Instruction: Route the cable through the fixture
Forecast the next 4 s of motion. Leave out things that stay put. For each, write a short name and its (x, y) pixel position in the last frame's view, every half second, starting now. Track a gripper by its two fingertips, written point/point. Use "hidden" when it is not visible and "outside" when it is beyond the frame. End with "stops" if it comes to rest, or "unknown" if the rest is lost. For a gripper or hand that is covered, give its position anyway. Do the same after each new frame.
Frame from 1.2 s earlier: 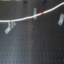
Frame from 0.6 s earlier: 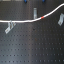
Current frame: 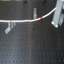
white cable with red band: (35, 20) (34, 19) (34, 19) (34, 19) (33, 19) (33, 19) (34, 19) (34, 19) (35, 19)
robot gripper: (63, 8)/(63, 6) (60, 10)/(59, 7) (59, 12)/(58, 9) (58, 13)/(58, 11) (59, 15)/(58, 12) (59, 15)/(58, 13) (57, 15)/(56, 12) (55, 13)/(55, 11) (54, 13)/(53, 10)

